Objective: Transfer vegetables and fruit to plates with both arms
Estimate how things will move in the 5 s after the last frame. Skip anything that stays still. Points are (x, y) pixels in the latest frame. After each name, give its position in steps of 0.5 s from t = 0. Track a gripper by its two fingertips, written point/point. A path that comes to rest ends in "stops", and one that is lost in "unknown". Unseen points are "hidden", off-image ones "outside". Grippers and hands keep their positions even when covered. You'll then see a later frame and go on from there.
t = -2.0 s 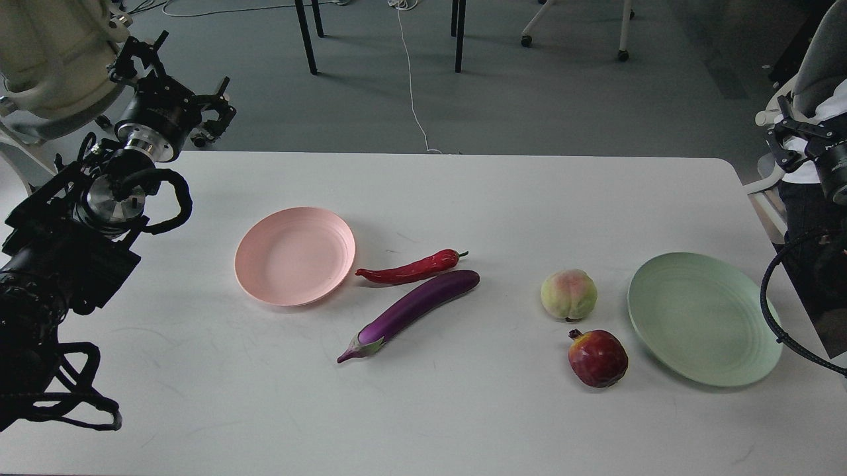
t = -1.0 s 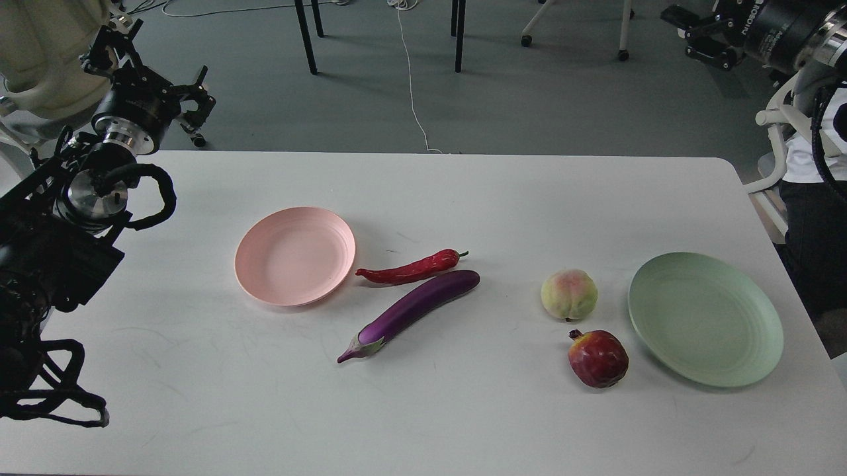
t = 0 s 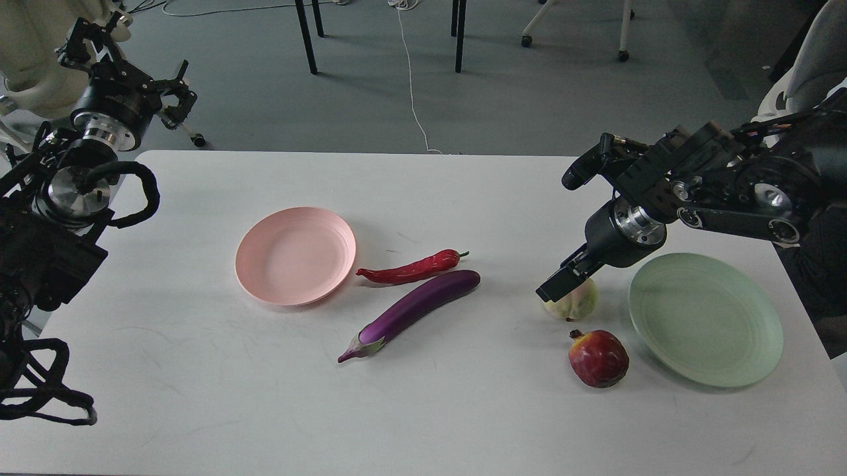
green-pink peach: (569, 295) (569, 295) (567, 297) (613, 273) (663, 247) (716, 279) (728, 303) (735, 315) stops
robot's right gripper: (540, 290)/(576, 261) (549, 296)/(581, 262) (549, 305)/(576, 276) (555, 310)/(574, 290) (643, 247)/(669, 234) (714, 297)/(746, 287) (713, 302)/(760, 288) (634, 264)/(675, 244) (560, 337)/(587, 299) (581, 377)/(601, 331) (582, 375)/(596, 344)

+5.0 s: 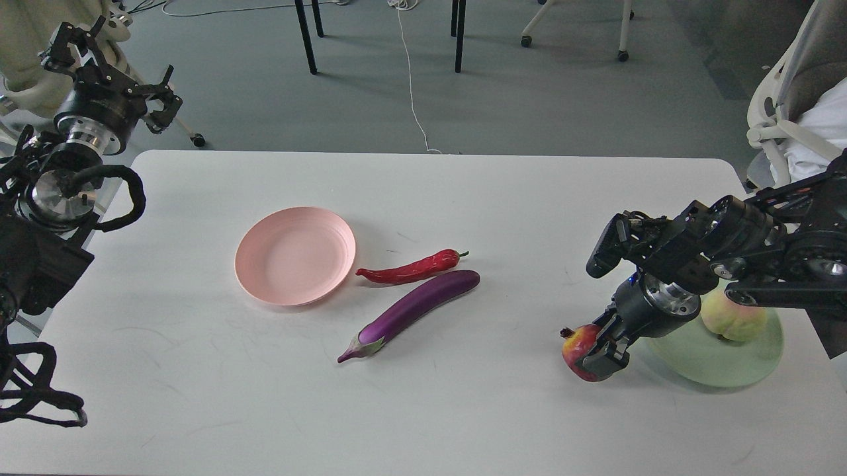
red pomegranate: (590, 353) (648, 287) (685, 302) (666, 309) (671, 329) stops
purple eggplant: (412, 311) (412, 311) (412, 311) (412, 311) (412, 311) (412, 311) (412, 311) (412, 311) (374, 273) (333, 235) (299, 241)
robot's left gripper: (104, 22)/(168, 64) (100, 19)/(165, 62) (108, 20)/(171, 63) (148, 31)/(199, 81) (313, 51)/(321, 110) (462, 250)/(425, 247) (454, 324)/(427, 280) (418, 332)/(403, 301) (422, 309)/(417, 301) (342, 238)/(334, 231) (296, 256)/(275, 244)
robot's right gripper: (581, 368)/(595, 337) (636, 290)/(659, 265) (672, 316)/(709, 285) (614, 236)/(655, 229) (607, 97)/(621, 135) (729, 66)/(684, 125) (790, 157)/(729, 199) (785, 167)/(724, 206) (797, 167)/(735, 206) (802, 168)/(740, 206) (803, 164)/(740, 202)

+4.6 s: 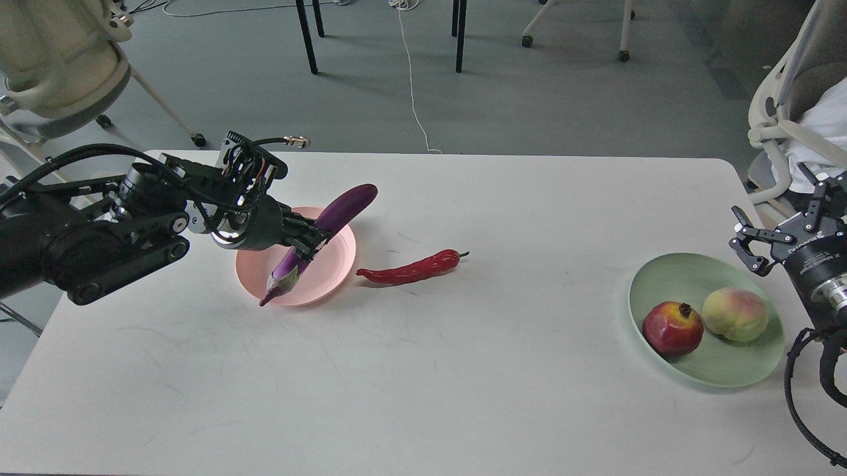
purple eggplant: (319, 238) (293, 241) (269, 245) stops
red chili pepper: (414, 268) (414, 268) (414, 268) (414, 268) (414, 268) (417, 268) (426, 262) (378, 215) (315, 257) (314, 266) (313, 267)
robot's left gripper: (324, 243)/(315, 236) (299, 259)/(271, 243) (311, 223)/(278, 204) (438, 245)/(412, 216) (448, 271)/(429, 241) (431, 284)/(417, 263) (441, 269)/(437, 265) (385, 219)/(380, 214) (335, 263)/(318, 250) (339, 249)/(299, 224) (339, 142)/(297, 154)
robot's right gripper: (800, 168)/(738, 206) (802, 165)/(740, 203) (801, 166)/(739, 204) (809, 164)/(745, 202) (811, 164)/(746, 201) (812, 164)/(747, 202) (812, 164)/(748, 201) (821, 167)/(756, 204) (827, 166)/(761, 203) (833, 162)/(766, 198) outside/(816, 147)

